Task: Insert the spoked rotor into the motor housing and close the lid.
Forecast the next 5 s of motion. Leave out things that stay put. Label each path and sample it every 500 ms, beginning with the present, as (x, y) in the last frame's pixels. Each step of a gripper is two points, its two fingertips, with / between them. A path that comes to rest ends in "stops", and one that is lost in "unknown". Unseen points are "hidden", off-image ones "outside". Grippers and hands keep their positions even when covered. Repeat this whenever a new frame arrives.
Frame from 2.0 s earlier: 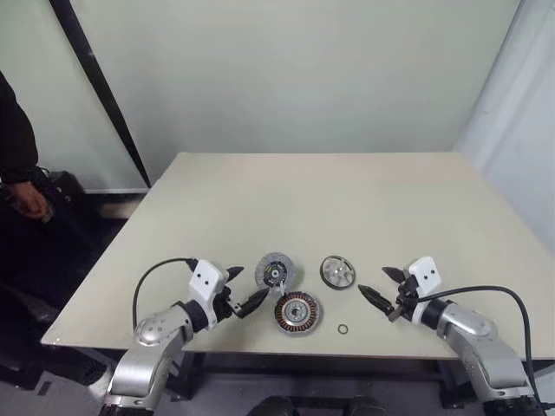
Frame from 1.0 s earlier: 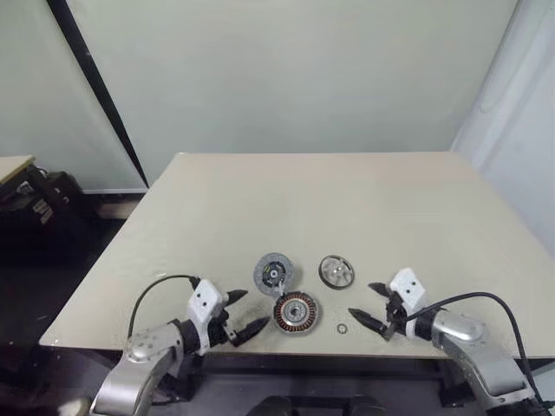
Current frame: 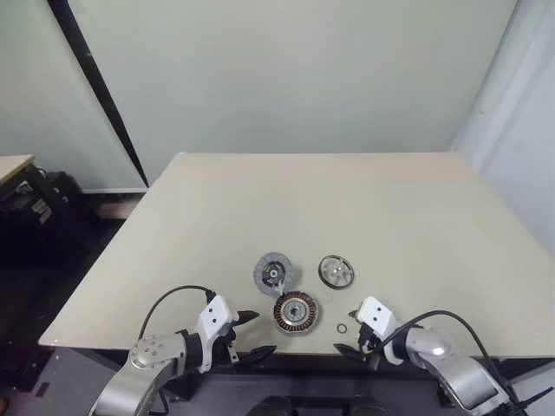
small black ring: (342, 328) (342, 328) (322, 301) (296, 307) (295, 310) (294, 310) (294, 310) (294, 310) (294, 310) (293, 310) (289, 311)
left gripper: (259, 315)/(277, 347) (259, 315)/(277, 347) (250, 311)/(268, 341) (246, 312)/(266, 338) (245, 311)/(265, 338) (246, 311)/(266, 338) (246, 310)/(266, 337) (246, 309)/(266, 336) (246, 309)/(266, 335) (248, 302)/(268, 329) (250, 300)/(269, 327)
right gripper: (349, 314)/(333, 344) (343, 322)/(338, 332) (323, 295)/(318, 305) (296, 300)/(291, 311) (296, 304)/(291, 315) (297, 300)/(287, 319) (299, 297)/(283, 323) (295, 302)/(290, 312) (297, 303)/(293, 309) (318, 263)/(323, 271) (328, 265)/(333, 273)

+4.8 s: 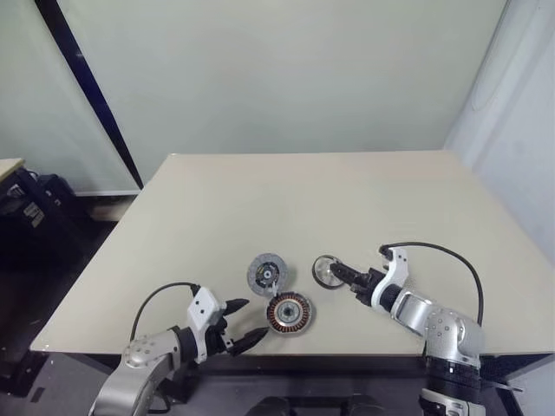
silver spoked rotor: (330, 272) (330, 272) (330, 272) (327, 271) (317, 270) (313, 266) (325, 257) (302, 281) (288, 301) (285, 306) (284, 309)
left gripper: (250, 301)/(269, 328) (250, 299)/(269, 327) (251, 298)/(269, 326) (251, 299)/(270, 327) (250, 300)/(269, 328) (250, 299)/(269, 327) (249, 299)/(268, 326) (239, 302)/(258, 329) (235, 303)/(255, 329) (237, 301)/(257, 328) (240, 301)/(259, 327)
right gripper: (330, 266)/(335, 274) (325, 264)/(330, 272) (339, 260)/(343, 267) (331, 266)/(335, 272) (313, 269)/(317, 273) (314, 272)/(317, 275) (328, 264)/(330, 267) (308, 289)/(310, 292) (295, 309)/(297, 312) (291, 314)/(293, 317) (285, 315)/(287, 318)

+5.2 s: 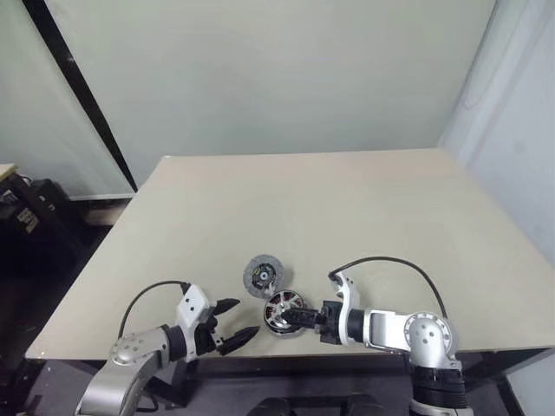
silver spoked rotor: (284, 310) (284, 313) (287, 314) (289, 313) (290, 313) (289, 313) (290, 313) (295, 306) (292, 302) (289, 299) (288, 297)
round grey motor lid: (264, 276) (264, 276) (265, 275) (268, 275) (269, 275) (268, 275) (270, 275) (302, 264) (304, 263) (313, 265) (318, 267)
motor housing with copper coils: (286, 315) (286, 315) (288, 315) (290, 315) (290, 315) (290, 315) (290, 315) (296, 308) (293, 304) (289, 301) (288, 300)
left gripper: (240, 301)/(259, 327) (240, 299)/(259, 326) (238, 301)/(258, 327) (236, 299)/(257, 324) (230, 295)/(252, 318) (225, 300)/(247, 323) (238, 320)/(245, 331) (244, 321)/(245, 323) (245, 318)/(246, 321) (241, 307)/(243, 310) (241, 304)/(243, 307)
right gripper: (282, 315)/(285, 319) (288, 296)/(285, 301) (294, 309)/(289, 316) (303, 289)/(294, 305) (316, 285)/(311, 315) (315, 305)/(312, 341) (309, 309)/(308, 348) (315, 302)/(308, 333) (304, 291)/(292, 322) (296, 284)/(279, 312) (286, 280)/(274, 307)

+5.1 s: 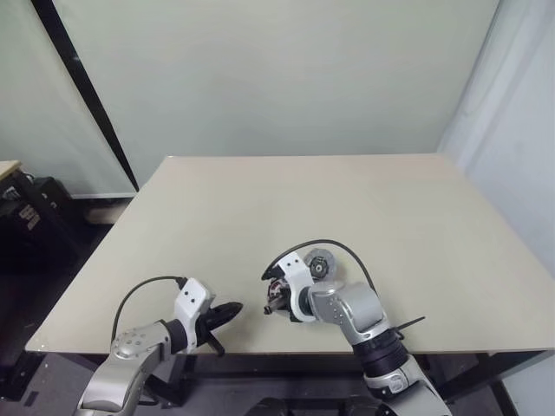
round grey motor lid: (319, 267) (309, 270) (310, 269) (309, 269) (282, 286) (280, 296) stops
left gripper: (241, 304)/(243, 307) (241, 305)/(243, 308) (237, 307)/(238, 309) (237, 302)/(238, 304) (238, 300)/(239, 302) (239, 300)/(240, 302) (239, 304)/(241, 306) (236, 310)/(238, 312) (236, 307)/(238, 309) (246, 300)/(248, 302) (252, 300)/(254, 302)
right gripper: (284, 280)/(273, 307) (269, 285)/(255, 315) (273, 267)/(259, 294) (333, 239)/(326, 256) (307, 270)/(293, 283) (290, 277)/(278, 297) (291, 272)/(280, 303) (280, 277)/(274, 306) stops

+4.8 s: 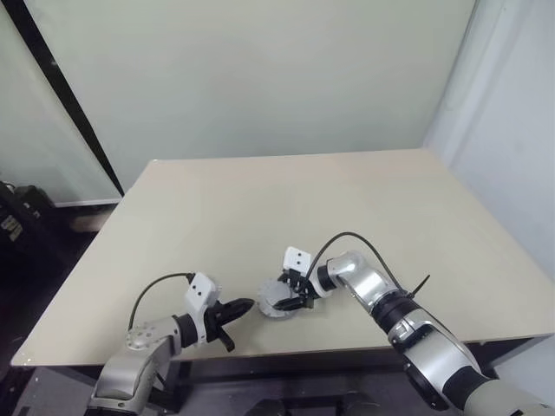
left gripper: (252, 300)/(254, 302) (252, 300)/(254, 302) (250, 305)/(251, 308) (248, 304)/(250, 306) (250, 301)/(252, 304) (251, 299)/(253, 302) (252, 299)/(254, 301) (255, 299)/(257, 302) (262, 302)/(264, 305) stops
right gripper: (277, 279)/(273, 306) (277, 279)/(271, 305) (277, 279)/(269, 304) (277, 279)/(268, 304) (277, 279)/(268, 305) (277, 278)/(267, 304) (277, 278)/(266, 304) (277, 279)/(266, 305) (278, 277)/(267, 303) (283, 268)/(269, 293) (300, 267)/(283, 285)

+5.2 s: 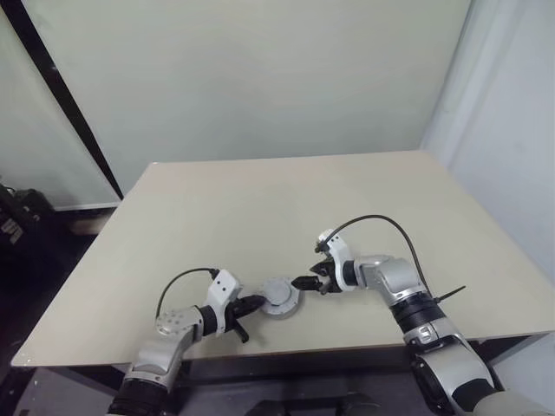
round grey motor lid: (280, 295) (281, 295) (280, 294) (279, 294) (275, 295) (271, 296) (266, 299) (256, 301) (249, 296) (248, 295) (245, 292)
motor housing with copper coils: (280, 299) (281, 299) (280, 299) (279, 299) (276, 300) (272, 301) (267, 304) (257, 307) (250, 302) (248, 301) (246, 298)
left gripper: (265, 297)/(266, 300) (265, 296)/(267, 299) (265, 296)/(267, 299) (263, 296)/(265, 299) (257, 296)/(258, 298) (234, 292)/(246, 295) (224, 289)/(237, 294) (248, 288)/(244, 298) (258, 286)/(252, 299) (258, 284)/(252, 297) (257, 281)/(251, 295)
right gripper: (310, 270)/(291, 283) (297, 289)/(304, 290) (286, 287)/(302, 296) (282, 290)/(297, 300) (285, 292)/(292, 299) (282, 294)/(288, 300) (278, 297)/(283, 304) (271, 298)/(276, 305) (264, 293)/(270, 300) (263, 291)/(269, 297) (263, 287)/(268, 295)

